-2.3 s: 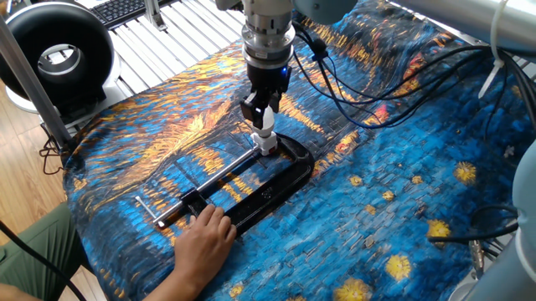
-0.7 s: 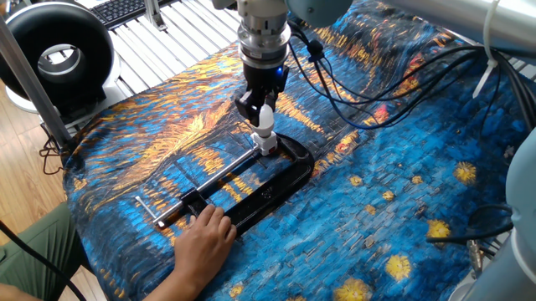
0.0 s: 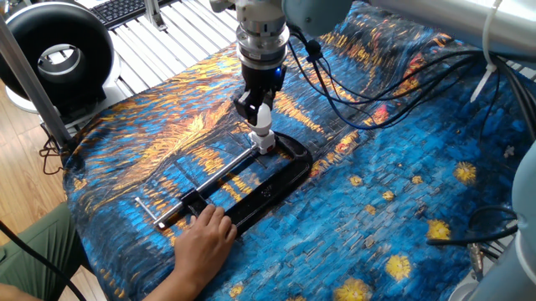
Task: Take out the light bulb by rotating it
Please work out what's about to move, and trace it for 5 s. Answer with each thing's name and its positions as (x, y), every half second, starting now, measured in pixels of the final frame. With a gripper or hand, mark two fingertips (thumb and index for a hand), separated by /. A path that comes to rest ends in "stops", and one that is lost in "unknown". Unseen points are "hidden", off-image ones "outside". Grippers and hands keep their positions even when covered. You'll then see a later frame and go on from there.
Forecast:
hand on the left: outside outside outside outside outside outside (164, 179)/(170, 157) (263, 128)/(259, 104) (218, 159)/(229, 141) (173, 190)/(199, 179) (169, 201)/(193, 187)
gripper: (265, 115)/(265, 114) (262, 111)/(263, 111) (264, 105)/(265, 105) (263, 106)/(265, 102) (262, 120)/(270, 100) (262, 125)/(274, 106) (267, 121)/(281, 105) (275, 119)/(290, 103) (276, 119)/(292, 104) (272, 116)/(288, 101) (266, 114)/(283, 99)

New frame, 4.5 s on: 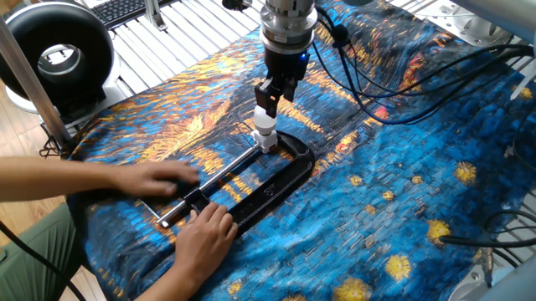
hand on the left: (173, 190)/(199, 179) (169, 201)/(193, 187) (165, 210)/(188, 193) stops
gripper: (272, 116)/(288, 101) (267, 114)/(284, 99) (256, 114)/(272, 99) (259, 115)/(275, 100) (261, 119)/(277, 104) (261, 122)/(276, 107) (260, 124)/(275, 110) (260, 125)/(274, 111) (262, 122)/(272, 114) (266, 116)/(270, 112) (264, 109)/(266, 105)

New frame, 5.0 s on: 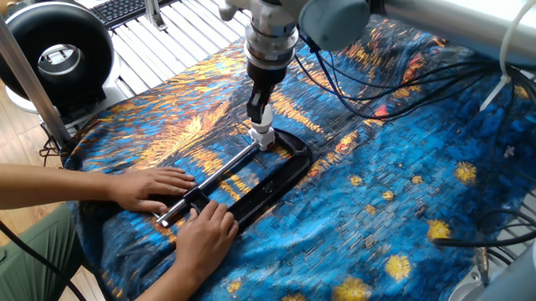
white light bulb: (261, 118) (258, 116) (256, 115) (255, 113) (251, 109) (250, 108) (254, 111) (256, 113) (257, 114) stops
white bulb socket: (263, 139) (260, 137) (258, 135) (257, 134) (254, 130) (253, 130) (256, 133) (257, 136) stops
hand on the right: (193, 209)/(214, 201) (193, 208)/(214, 200) (193, 208)/(214, 200) (194, 208)/(214, 199) (194, 206)/(214, 197) (193, 206)/(214, 197) (191, 207)/(212, 200) (193, 201)/(216, 191) (203, 184)/(233, 164) (225, 160)/(252, 142) (208, 182)/(229, 169)
gripper: (264, 109)/(266, 105) (259, 104)/(259, 104) (254, 109)/(254, 108) (253, 109)/(252, 104) (255, 108)/(246, 88) (257, 111)/(242, 85) (266, 113)/(255, 87) (274, 118)/(275, 95) (269, 120)/(280, 102) (261, 120)/(277, 104) (258, 118)/(274, 104)

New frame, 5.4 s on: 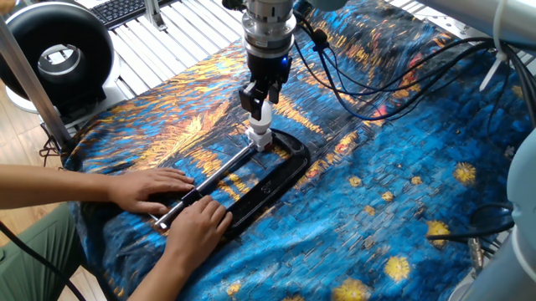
gripper: (256, 119)/(272, 104) (255, 120)/(271, 105) (256, 122)/(271, 108) (255, 122)/(270, 109) (254, 122)/(269, 109) (255, 121)/(267, 110) (257, 121)/(267, 112) (261, 119)/(269, 113) (260, 119)/(266, 112) stops

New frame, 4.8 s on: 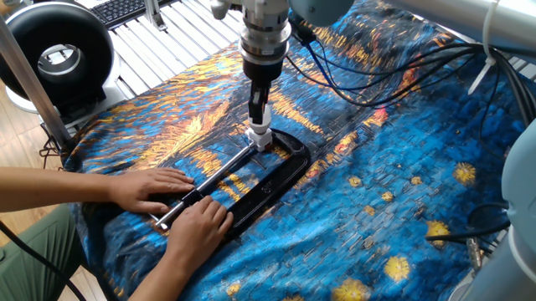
white light bulb: (260, 118) (258, 116) (256, 115) (254, 111) (251, 110) (249, 109) (252, 111) stops
white bulb socket: (260, 140) (258, 138) (256, 136) (253, 132) (252, 132) (252, 132) stops
hand on the right: (188, 207)/(209, 196) (188, 207)/(209, 196) (188, 206)/(209, 195) (188, 205)/(210, 192) (188, 205)/(210, 192) (188, 205)/(209, 193) (188, 206)/(209, 194) (195, 197)/(217, 184) (214, 172)/(239, 155) (229, 153)/(256, 133) (211, 175)/(237, 159)
gripper: (260, 117)/(262, 111) (261, 116)/(261, 109) (259, 111)/(257, 105) (255, 106)/(252, 99) (256, 112)/(245, 91) (260, 114)/(245, 89) (269, 118)/(257, 94) (271, 122)/(270, 99) (265, 122)/(275, 104) (259, 120)/(273, 106) (255, 118)/(270, 105)

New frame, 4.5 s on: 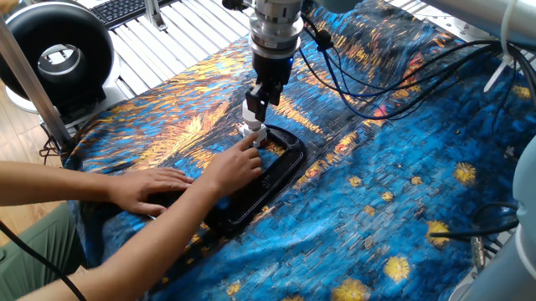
hand on the right: (229, 153)/(256, 133) (211, 175)/(237, 159) (193, 197)/(217, 184) (186, 206)/(209, 195) (186, 206)/(209, 195) (185, 207)/(209, 196) stops
gripper: (260, 120)/(273, 106) (255, 118)/(270, 105) (251, 118)/(266, 106) (250, 118)/(265, 106) (254, 116)/(269, 103) (258, 114)/(274, 102) (253, 111)/(270, 99) (248, 109)/(266, 98) (247, 112)/(264, 101) (248, 115)/(265, 104) (250, 117)/(268, 105)

